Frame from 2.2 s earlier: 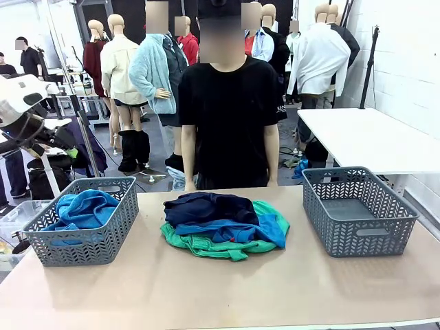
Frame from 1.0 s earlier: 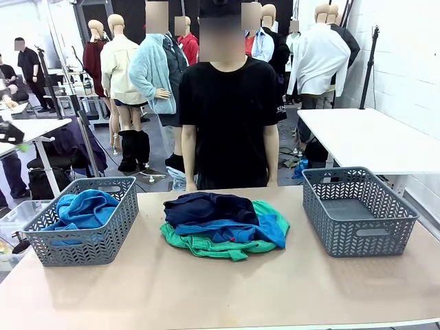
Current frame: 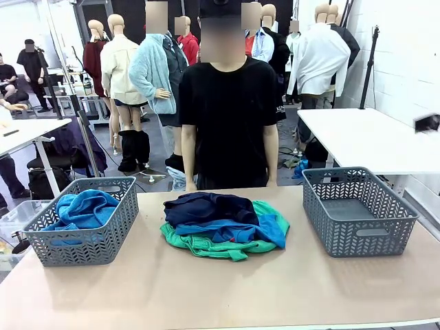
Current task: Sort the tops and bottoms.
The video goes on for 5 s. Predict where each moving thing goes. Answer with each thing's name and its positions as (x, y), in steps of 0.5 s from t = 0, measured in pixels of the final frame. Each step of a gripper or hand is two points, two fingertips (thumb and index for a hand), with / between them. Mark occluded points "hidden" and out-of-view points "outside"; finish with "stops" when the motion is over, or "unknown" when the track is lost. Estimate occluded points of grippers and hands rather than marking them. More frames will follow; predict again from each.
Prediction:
navy blue garment: (210, 210) (210, 210) (210, 210) (210, 210) (210, 210) (210, 210) (210, 210) (210, 210) (210, 210) (210, 209) (211, 200)
robot's right gripper: outside/(416, 128) (319, 123)/(292, 139) (269, 167)/(254, 186) (249, 182)/(234, 201) (252, 176)/(237, 196) (236, 179)/(224, 196) (226, 187)/(215, 201) (221, 196)/(211, 209) (217, 201)/(210, 210) (214, 205)/(212, 207) (214, 190)/(213, 191)

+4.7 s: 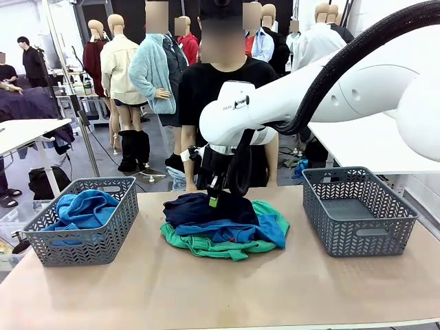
navy blue garment: (210, 208) (211, 195) (225, 157) (231, 149) (231, 148) (229, 151) (235, 146) (228, 150) (233, 147) (231, 147) (308, 106)
hand on the left: (197, 199)/(192, 208) (197, 199)/(192, 208) (197, 199)/(192, 208) (197, 199)/(192, 208) (196, 199)/(192, 208) (195, 199)/(191, 208) (191, 199)/(187, 208) (182, 200)/(178, 209) (184, 201)/(179, 210) (188, 201)/(184, 210) (192, 200)/(188, 209)
hand on the right: (267, 195)/(270, 204) (267, 195)/(270, 204) (267, 195)/(270, 204) (265, 192)/(269, 201) (285, 176)/(291, 187) (320, 153)/(329, 166) (331, 144)/(342, 158) (327, 144)/(339, 157) (325, 144)/(335, 159) (328, 143)/(338, 159) (333, 141)/(342, 157)
robot's right gripper: (213, 204)/(213, 205) (215, 172)/(214, 172) (220, 111)/(219, 112) (231, 67)/(230, 68) (231, 58)/(230, 59) (230, 59)/(229, 60) (231, 59)/(230, 60) (231, 59)/(230, 60) (231, 59)/(230, 60) (240, 53)/(239, 54) outside/(329, 1)

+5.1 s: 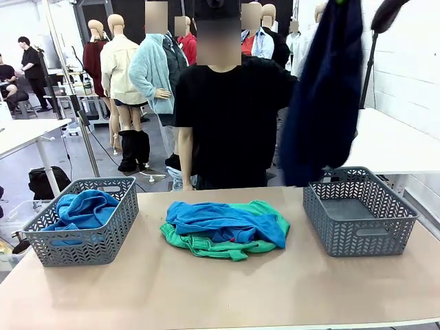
navy blue garment: (324, 98) (359, 126) (361, 157) (355, 188) (352, 197) (353, 200) (353, 206) stops
hand on the right: (334, 141)/(343, 157) (333, 140)/(342, 156) (332, 140)/(341, 155) (331, 139)/(341, 154) (330, 138)/(339, 153) (331, 137)/(340, 152) (330, 137)/(340, 152) (330, 136)/(339, 151) (328, 135)/(337, 149) (311, 145)/(318, 156) (269, 185)/(275, 194)
robot's right gripper: outside (381, 35)/(380, 36) (377, 94)/(376, 95) (354, 153)/(352, 154) (354, 158)/(352, 158) (354, 162)/(353, 163) (355, 191)/(353, 191) (360, 180)/(347, 183) (372, 165)/(345, 170) (374, 163)/(345, 169) (377, 162)/(347, 168)

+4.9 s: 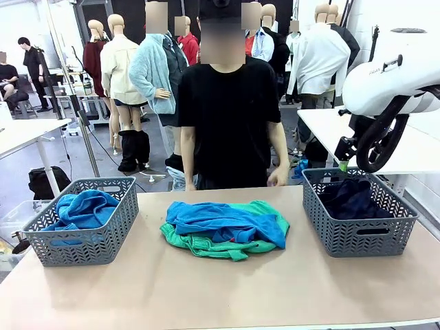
hand on the right: (269, 184)/(275, 192) (269, 192)/(274, 201) stops
robot's left gripper: outside outside outside (15, 143)/outside (102, 187)/(90, 168) (95, 176)/(81, 159) (128, 187)/(119, 168) (178, 211)/(176, 190) (187, 221)/(187, 200) (194, 232)/(194, 212) (197, 233)/(196, 212)
robot's right gripper: (374, 163)/(345, 169) outside/(410, 160) outside outside stops

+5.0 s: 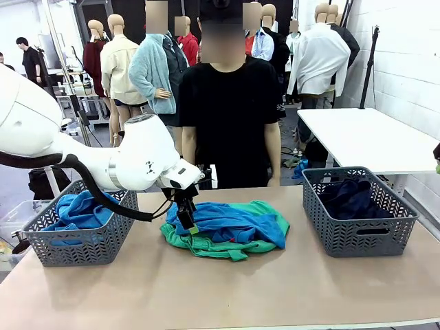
bright blue shorts with red label: (225, 223) (225, 223) (225, 223) (225, 222) (224, 221) (213, 195) (203, 151) (209, 140) (205, 135) stops
hand on the left: (197, 199)/(193, 208) (197, 199)/(193, 208) (197, 199)/(193, 208) (197, 199)/(193, 208) (197, 199)/(193, 208) (197, 199)/(193, 208) (197, 199)/(193, 208) (196, 198)/(192, 207) (187, 183)/(182, 190) (155, 150)/(148, 156) (109, 152)/(98, 166)
robot's left gripper: (197, 233)/(196, 212) (204, 236)/(203, 216) (208, 233)/(207, 219) (209, 230)/(209, 224) (207, 213)/(207, 212) (204, 144)/(204, 142) (203, 76)/(202, 74) (197, 47)/(196, 44) (198, 51)/(197, 49) stops

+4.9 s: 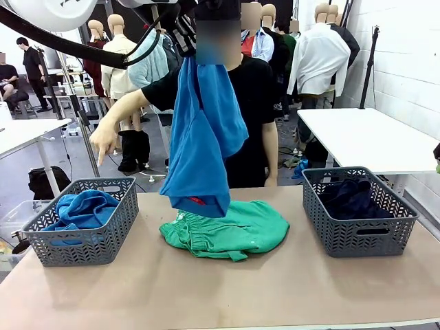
bright blue shorts with red label: (203, 134) (203, 134) (204, 134) (204, 134) (197, 128) (173, 96) (77, 111) (71, 142) (73, 155) (76, 168) (79, 180)
hand on the left: (110, 152)/(98, 166) (107, 152)/(96, 167) (104, 152)/(93, 168) (102, 152)/(93, 168) (109, 149)/(100, 164) (116, 146)/(106, 159) (122, 142)/(111, 153) (118, 141)/(107, 153) (116, 142)/(105, 154) stops
hand on the right: (265, 193)/(269, 203) (262, 193)/(267, 203) (260, 193)/(264, 202) (258, 193)/(263, 202) (262, 193)/(267, 203) (269, 195)/(274, 204) (283, 196)/(287, 206) (276, 196)/(280, 206) (274, 195)/(278, 205) stops
robot's left gripper: (199, 51)/(197, 48) (198, 51)/(197, 48) (198, 51)/(197, 48) (198, 51)/(197, 48) (199, 51)/(197, 48) (150, 13)/(148, 10) (71, 33)/(68, 31) (53, 68)/(50, 66) (56, 72)/(53, 70) (64, 119)/(62, 118) (77, 166)/(75, 165)

